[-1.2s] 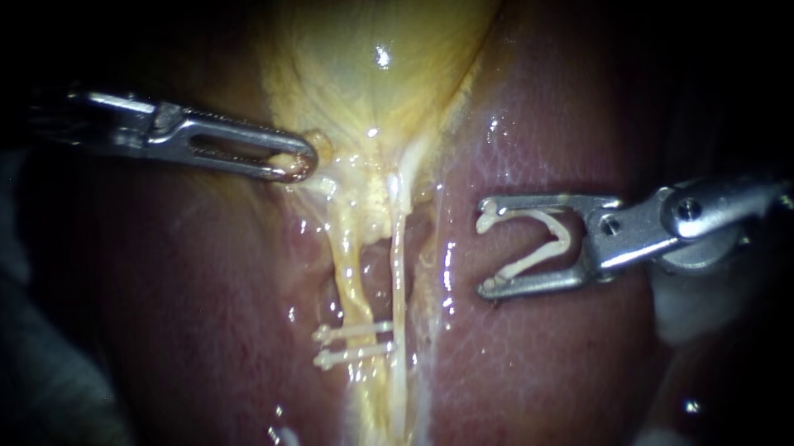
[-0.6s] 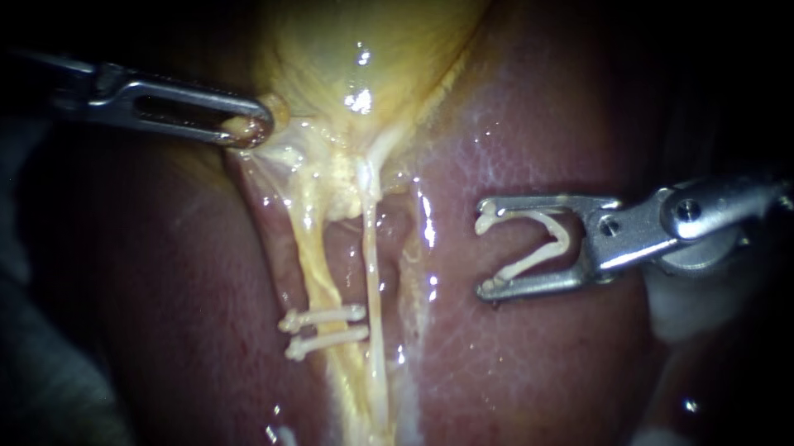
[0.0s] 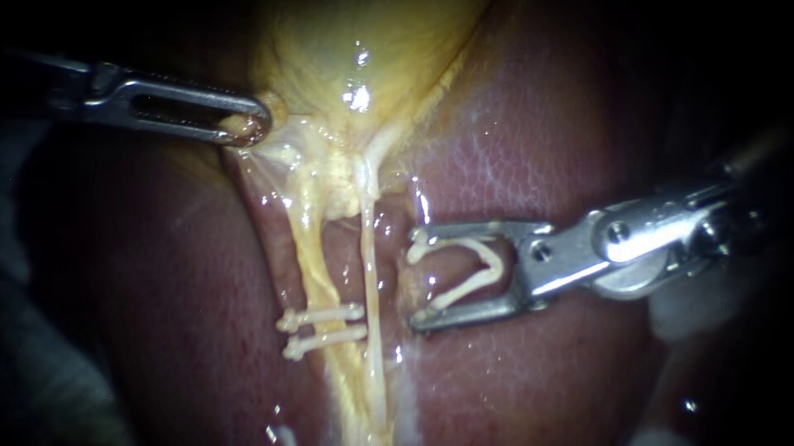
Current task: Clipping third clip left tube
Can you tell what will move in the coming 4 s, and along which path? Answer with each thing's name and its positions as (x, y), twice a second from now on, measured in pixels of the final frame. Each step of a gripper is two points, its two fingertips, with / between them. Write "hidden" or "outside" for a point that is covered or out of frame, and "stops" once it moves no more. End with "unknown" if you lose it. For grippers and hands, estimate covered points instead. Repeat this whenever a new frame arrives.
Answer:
white surgical clip: (460, 271) (426, 273) (392, 274) (351, 271) (325, 268) (321, 268) (322, 268) (317, 258) (313, 252)
thick yellowish duct: (324, 294) (324, 294) (324, 294) (314, 294) (302, 295) (306, 294) (318, 294) (326, 292) (328, 293)
right gripper: (412, 234)/(411, 322) (380, 242)/(379, 317) (348, 251)/(348, 313) (308, 251)/(306, 307) (284, 250)/(281, 303) (278, 252)/(277, 303) (277, 255)/(280, 304) (268, 246)/(274, 293) (261, 246)/(265, 274)

